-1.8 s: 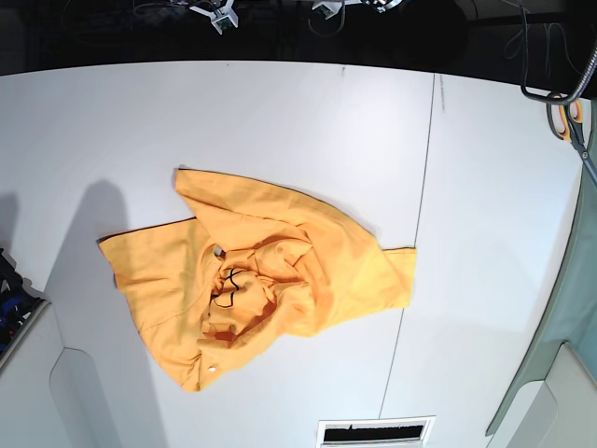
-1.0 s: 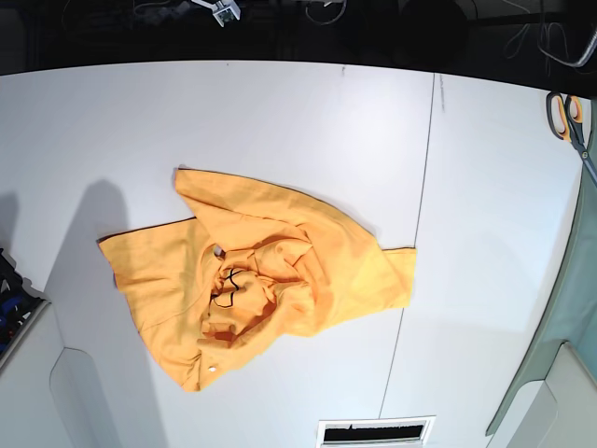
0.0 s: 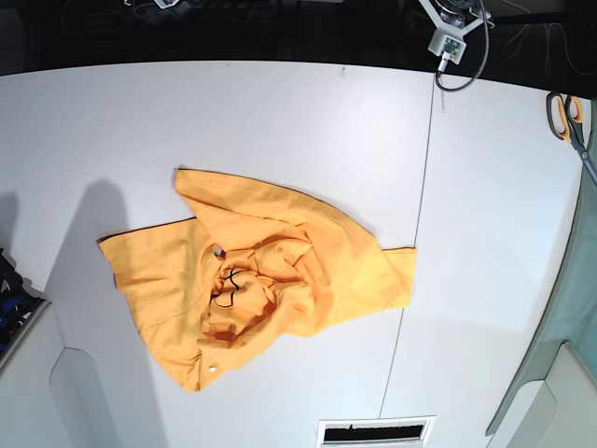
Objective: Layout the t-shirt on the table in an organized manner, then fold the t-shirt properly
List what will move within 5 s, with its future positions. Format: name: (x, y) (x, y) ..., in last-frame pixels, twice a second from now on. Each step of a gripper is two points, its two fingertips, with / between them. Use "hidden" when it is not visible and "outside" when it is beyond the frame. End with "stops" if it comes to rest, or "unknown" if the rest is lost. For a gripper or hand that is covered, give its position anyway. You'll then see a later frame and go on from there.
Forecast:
orange t-shirt: (249, 271) (249, 271) (249, 271) (249, 271) (254, 258) (263, 237) (271, 215) (282, 210) (281, 211) (281, 210) (297, 206)
robot's left gripper: (405, 37)/(394, 32) (454, 102)/(429, 88) (462, 165)/(438, 152) (459, 169)/(436, 158) (459, 170)/(436, 159) (437, 195)/(415, 183) (410, 210)/(389, 196) (420, 202)/(399, 188) (412, 220)/(391, 204) (390, 186)/(390, 185) (430, 197)/(429, 197)
robot's right gripper: outside (261, 71)/(243, 89) (318, 208)/(296, 222) (350, 229)/(329, 247) (345, 246)/(344, 246) (344, 220)/(343, 221) (390, 198)/(389, 199) (333, 224)/(288, 240) (297, 270)/(260, 278) (293, 295)/(293, 295) (221, 324)/(221, 324)

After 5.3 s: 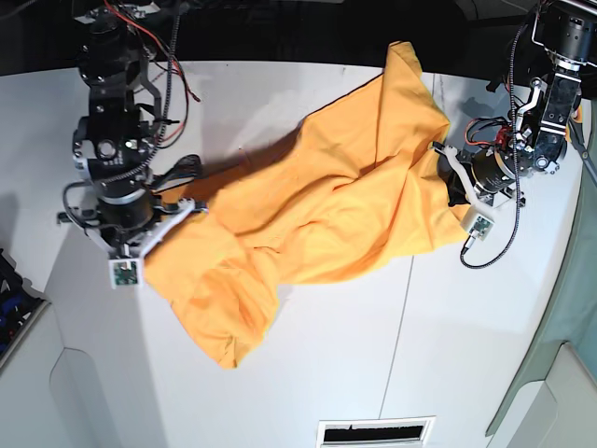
orange t-shirt: (309, 203) (275, 183) (241, 164) (241, 165) (242, 166) (242, 167) (242, 175) (235, 143) (234, 142) (234, 141) (236, 148)
robot's left gripper: (432, 194)/(431, 193) (414, 185)/(414, 185) (413, 189)/(401, 179) (421, 224)/(400, 208) (442, 224)/(421, 213) (416, 219)/(412, 217) (415, 259)/(413, 258) (391, 136)/(390, 133) (381, 137)/(372, 122) (387, 140)/(378, 126) (390, 141)/(388, 139)
robot's right gripper: (147, 266)/(147, 266) (66, 153)/(66, 153) (73, 145)/(44, 135) (73, 265)/(46, 251) (108, 298)/(85, 286) (112, 269)/(98, 264) (84, 296)/(83, 296) (91, 175)/(90, 175) (89, 250)/(68, 246) (150, 246)/(129, 250) (160, 252)/(158, 253)

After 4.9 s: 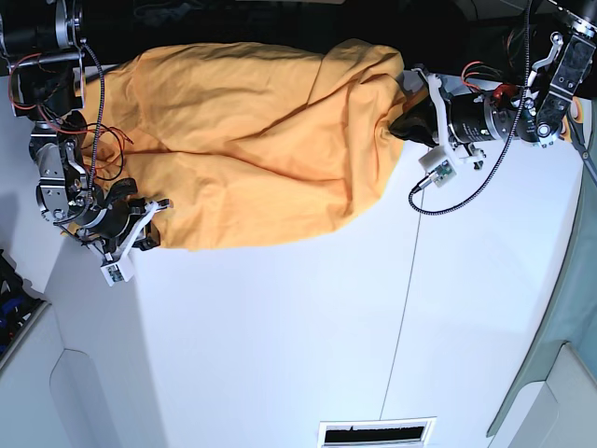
orange t-shirt: (234, 141) (243, 175) (249, 162) (249, 156) (246, 155) (246, 155) (250, 155) (286, 206) (297, 222) (300, 218) (305, 210)
robot's left gripper: (388, 131)/(387, 130) (428, 267)/(427, 266) (412, 207)/(411, 205) (376, 138)/(374, 136) (379, 136)/(378, 134) (379, 136)/(378, 134) (406, 193)/(405, 192) (474, 323)/(472, 322) (467, 273)/(445, 261) (412, 201)/(411, 200) (444, 261)/(443, 260)
robot's right gripper: (162, 244)/(160, 244) (141, 347)/(140, 347) (89, 282)/(87, 282) (104, 204)/(81, 200) (113, 246)/(87, 241) (115, 224)/(114, 224) (88, 290)/(86, 290) (80, 389)/(79, 388) (124, 287)/(99, 275) (138, 210)/(138, 210) (149, 179)/(149, 179)

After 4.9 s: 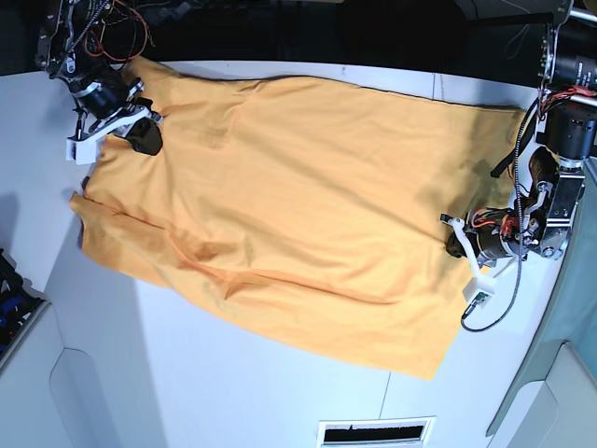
orange t-shirt: (304, 207) (306, 221) (308, 230) (312, 231) (332, 233) (359, 220) (355, 221) (350, 220) stops
robot's left gripper: (445, 251)/(443, 251) (418, 302)/(400, 291) (379, 252)/(362, 241) (372, 201)/(355, 189) (423, 209)/(419, 207) (415, 209)/(411, 206) (410, 206)/(406, 203) (410, 206)/(406, 203) (410, 206)/(406, 204) (409, 205)/(405, 203) (409, 202)/(402, 197)
robot's right gripper: (159, 160)/(159, 160) (79, 269)/(59, 261) (75, 275)/(59, 262) (121, 262)/(110, 257) (151, 273)/(149, 273) (273, 163)/(255, 175) (266, 221)/(246, 232) (226, 252)/(205, 257) (321, 255)/(299, 264) (195, 258)/(175, 257) (215, 214)/(213, 214)

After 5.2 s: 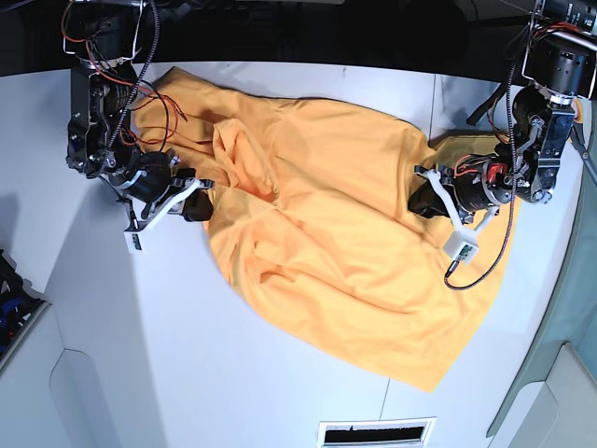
orange t-shirt: (348, 219) (319, 240) (303, 242) (297, 239) (299, 234) (305, 228) (305, 228) (305, 228) (311, 228) (307, 225) (304, 224)
robot's left gripper: (410, 194)/(403, 189) (410, 184)/(402, 180) (420, 184)/(413, 180) (424, 184)/(417, 180) (445, 184)/(438, 179) (444, 173)/(437, 168) (441, 170)/(435, 165) (433, 164)/(426, 159) (432, 164)/(426, 158) (426, 157)/(419, 152) (424, 161)/(418, 155)
robot's right gripper: (211, 221)/(210, 221) (155, 301)/(153, 301) (98, 318)/(97, 318) (128, 277)/(99, 277) (227, 212)/(226, 212) (171, 213)/(161, 214) (138, 199)/(116, 190) (150, 247)/(128, 237) (120, 282)/(119, 282) (92, 333)/(67, 326) (152, 194)/(129, 192)

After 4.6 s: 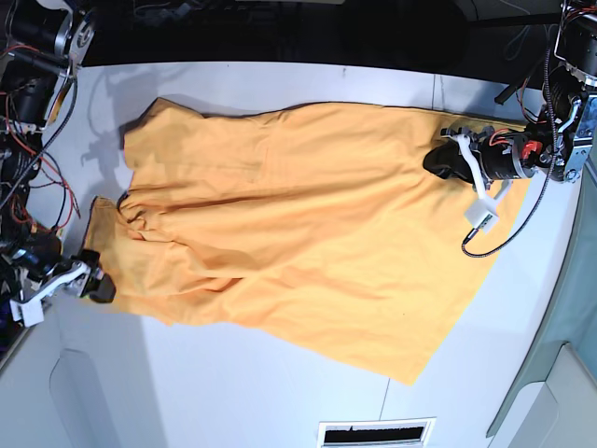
orange t-shirt: (306, 225) (303, 224) (300, 222) (283, 215) (258, 205) (258, 200) (258, 199) (257, 199) (255, 200) (253, 201) (258, 216)
robot's left gripper: (425, 157)/(419, 152) (418, 174)/(412, 167) (423, 173)/(417, 166) (429, 155)/(423, 149) (406, 156)/(400, 150) (407, 154)/(401, 148) (401, 152)/(395, 146) (414, 151)/(408, 146) (409, 161)/(402, 157) (409, 167)/(402, 163) (409, 187)/(402, 183)
robot's right gripper: (111, 304)/(88, 297) (152, 176)/(128, 175) (163, 146)/(139, 145) (117, 150)/(116, 150) (83, 112)/(67, 109) (66, 124)/(51, 120) (60, 141)/(60, 140) (64, 104)/(63, 104) (77, 68)/(52, 71) (30, 146)/(30, 145) (77, 180)/(77, 180)

